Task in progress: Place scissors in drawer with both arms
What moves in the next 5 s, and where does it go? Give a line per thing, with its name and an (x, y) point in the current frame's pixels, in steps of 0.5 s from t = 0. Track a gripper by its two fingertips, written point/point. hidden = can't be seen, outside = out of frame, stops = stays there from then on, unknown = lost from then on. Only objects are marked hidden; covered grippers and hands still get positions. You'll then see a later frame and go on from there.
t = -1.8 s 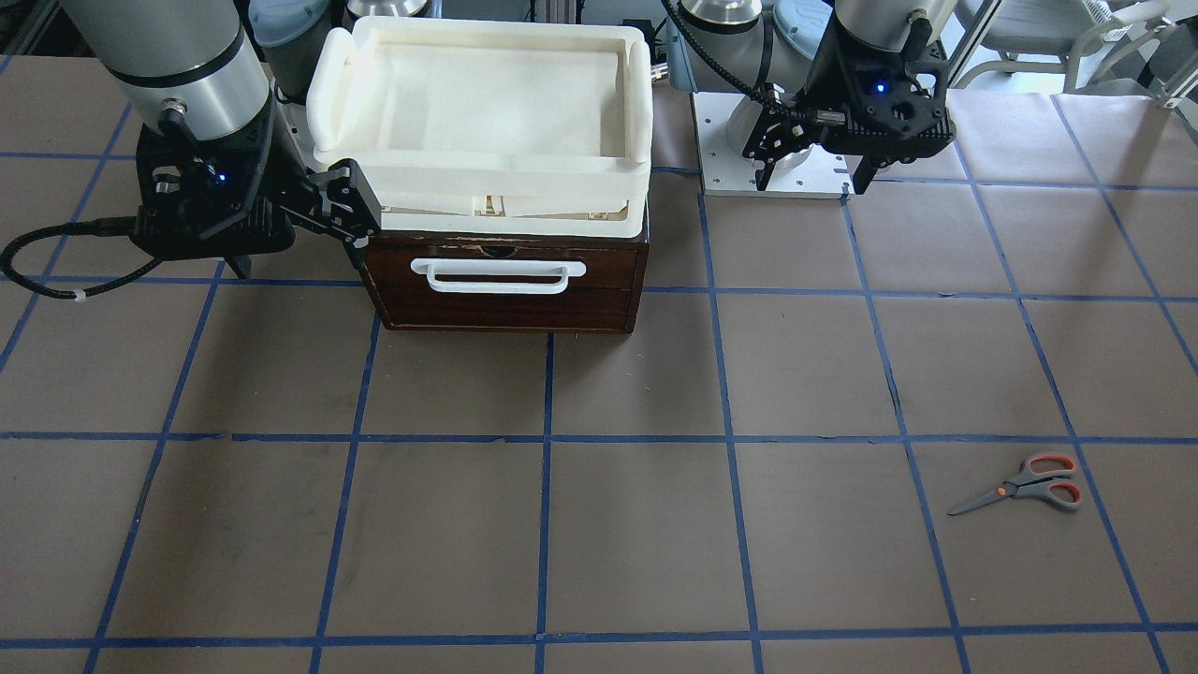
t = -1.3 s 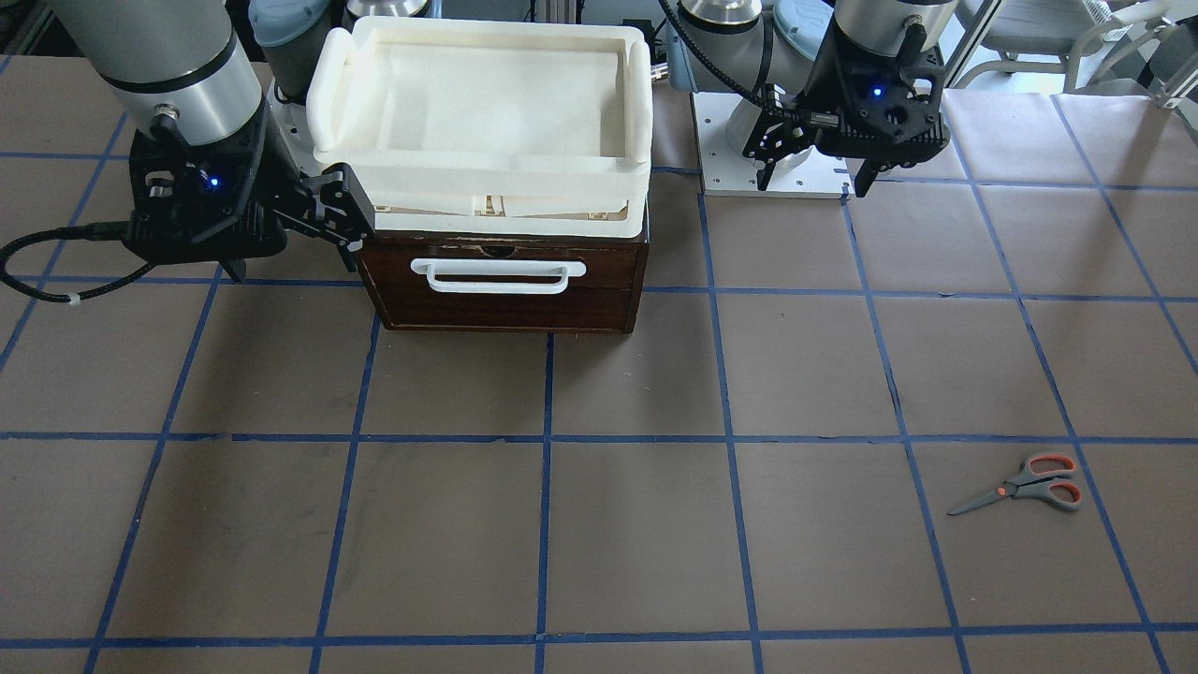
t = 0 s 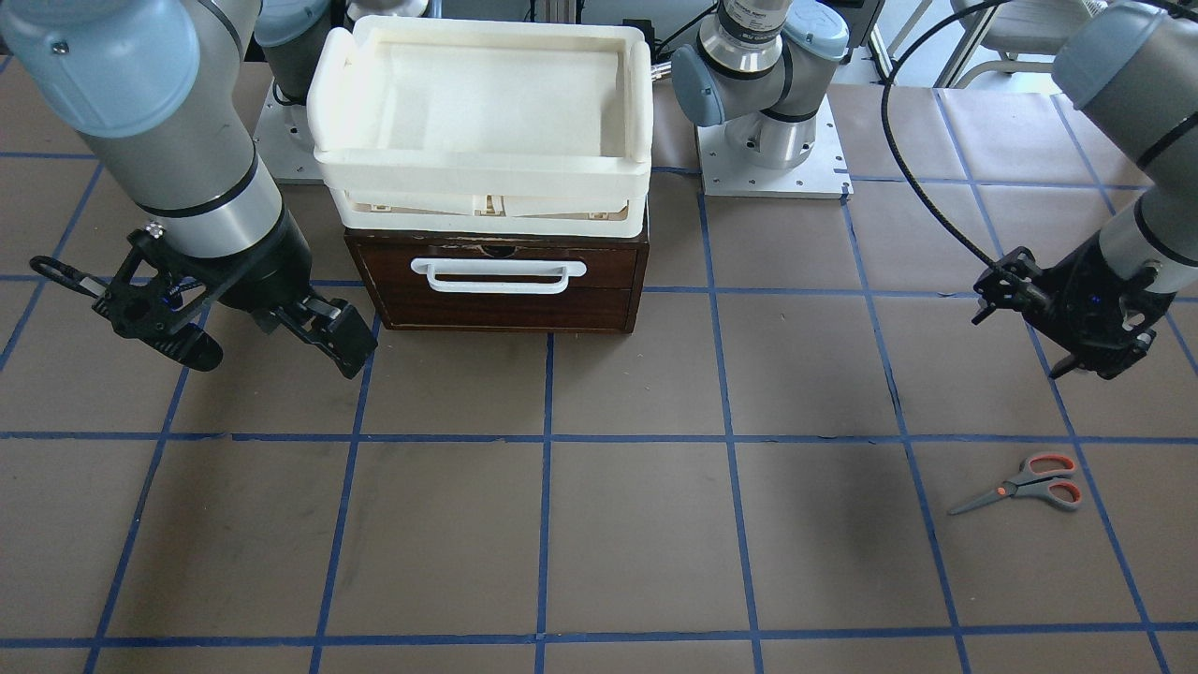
grey and orange scissors: (1024, 485) (1024, 485) (1024, 485) (1024, 485) (1024, 485) (1024, 485) (1024, 486) (1024, 487) (1031, 484) (1040, 479) (1023, 426)
robot's left gripper: (1045, 371)/(974, 322) (1082, 454)/(1027, 393) (1081, 496)/(1039, 434) (1058, 508)/(1027, 457) (1047, 516)/(1016, 464) (1037, 516)/(1009, 465) (1031, 515)/(1005, 469) (1025, 510)/(1006, 477) (1024, 505)/(1012, 483) (1036, 496)/(1022, 473) (1028, 452)/(1015, 427)
robot's right gripper: (353, 365)/(278, 322) (402, 389)/(360, 322) (446, 394)/(424, 320) (466, 378)/(460, 304) (485, 360)/(488, 286) (487, 345)/(490, 272) (491, 347)/(493, 276) stops

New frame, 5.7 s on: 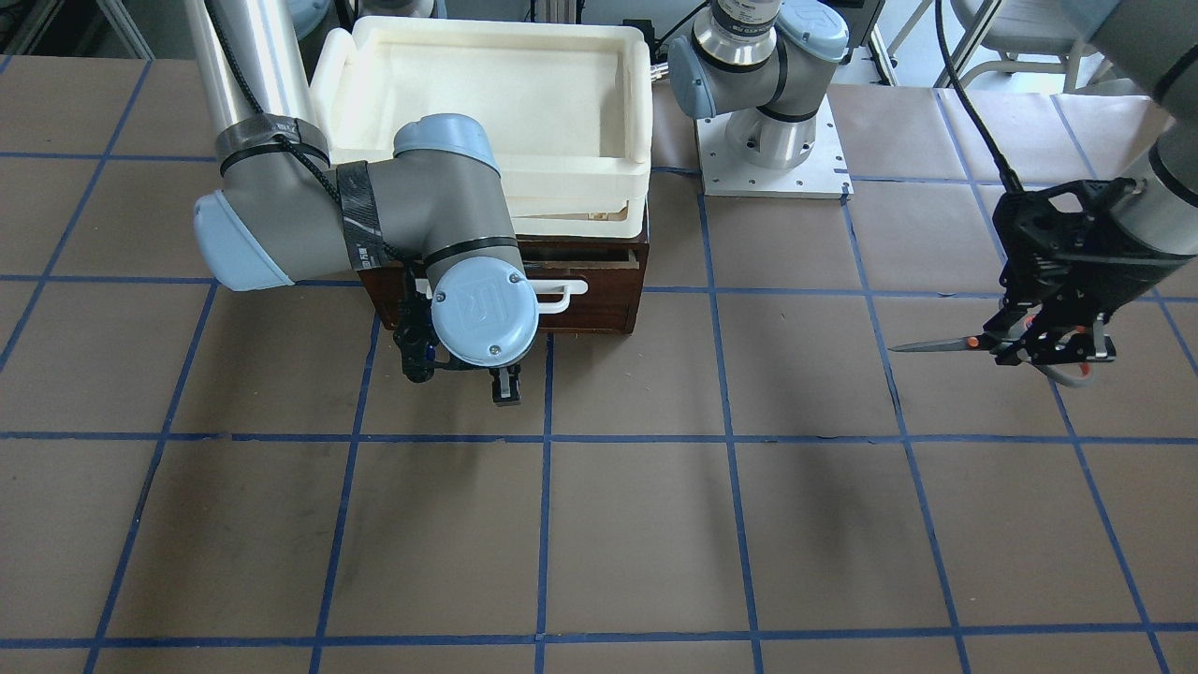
grey and orange scissors: (998, 346) (922, 338) (850, 329) (845, 328) (842, 328) stops
wooden drawer with white handle: (504, 253) (504, 261) (503, 270) (500, 280) (499, 289) (498, 297) (498, 306) (500, 313) (499, 318) (498, 324) (494, 330)
robot's left gripper: (999, 364)/(988, 336) (902, 353)/(896, 325) (847, 341)/(840, 314) (841, 339)/(835, 311) (839, 339)/(833, 312) (839, 339)/(832, 311) stops
robot's right gripper: (503, 366)/(499, 297) (512, 392)/(502, 323) (516, 409)/(504, 339) (517, 420)/(500, 350) (514, 432)/(492, 362) (516, 448)/(494, 378) (517, 458)/(494, 387) (520, 467)/(497, 396) (521, 475)/(498, 403) (515, 486)/(493, 413) (507, 491)/(484, 418)

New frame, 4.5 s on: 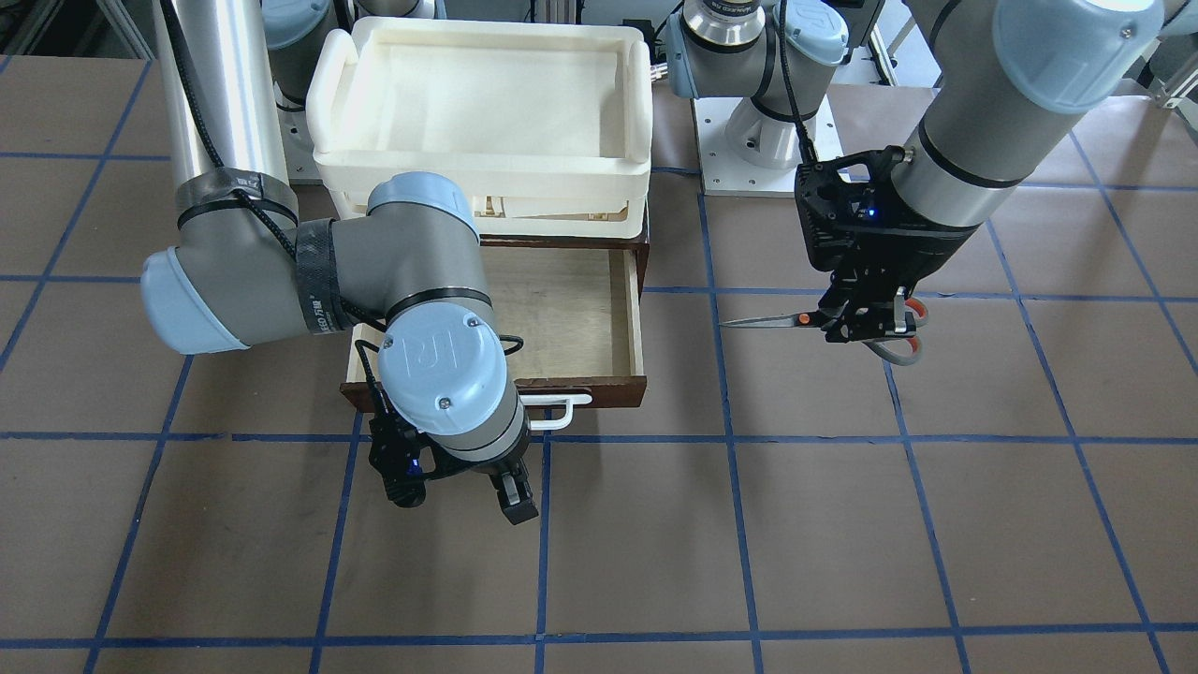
grey and orange scissors: (835, 326) (833, 326) (831, 326) (831, 326) (807, 322) (740, 311) (649, 312) (566, 318) (539, 324) stops
robot's left gripper: (831, 338)/(825, 311) (831, 338)/(824, 310) (829, 336)/(822, 309) (828, 336)/(822, 309) (828, 337)/(822, 310) (774, 330)/(769, 303) (630, 312)/(630, 286) (561, 331)/(563, 306) (534, 331)/(536, 306) (527, 328)/(528, 304) (529, 331)/(530, 298)
robot's right gripper: (516, 485)/(493, 413) (507, 490)/(484, 418) (498, 496)/(476, 423) (489, 503)/(468, 428) (474, 487)/(449, 409) (421, 442)/(360, 380) (343, 366)/(243, 343) (320, 329)/(210, 332) (288, 320)/(174, 325) (279, 319)/(166, 322) (280, 307)/(168, 309)

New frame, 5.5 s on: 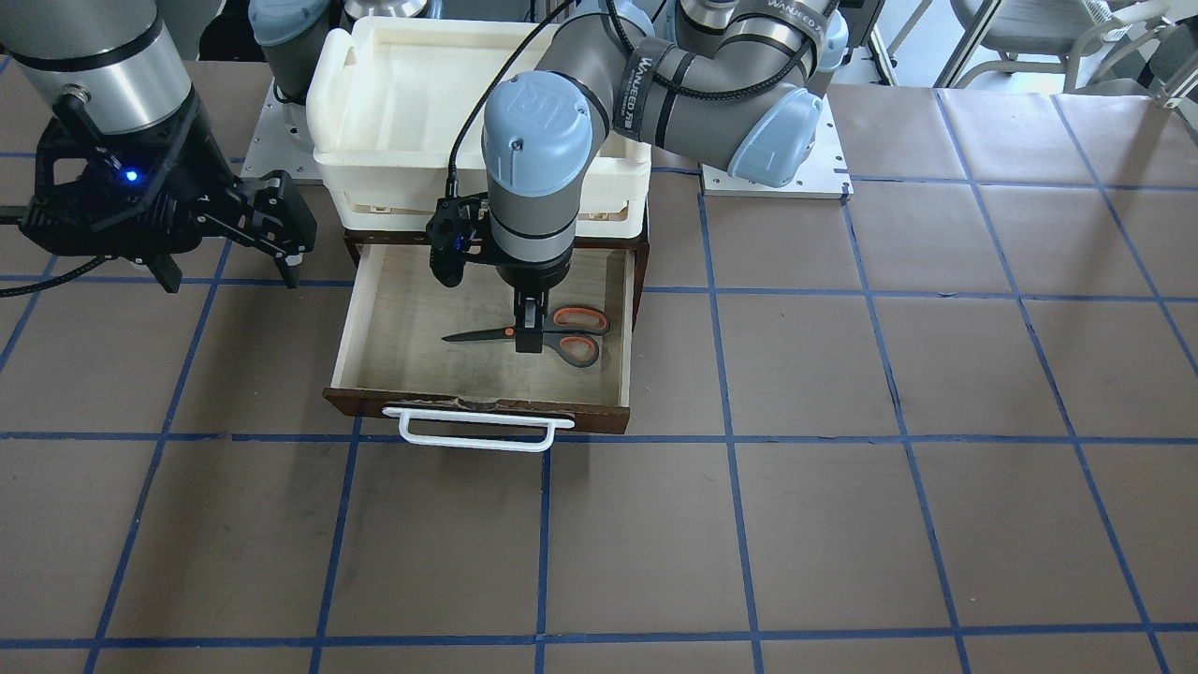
robot's left gripper: (528, 339)/(531, 280) (571, 349)/(555, 279) (799, 353)/(730, 295) (879, 288)/(786, 265) (851, 241)/(763, 234) (839, 242)/(754, 238) (836, 243)/(753, 239) (838, 244)/(754, 241) (828, 232)/(744, 233) (817, 227)/(732, 228) (820, 222)/(734, 222)
robot's right gripper: (292, 280)/(183, 283) (316, 265)/(210, 269) (324, 259)/(219, 263) stops

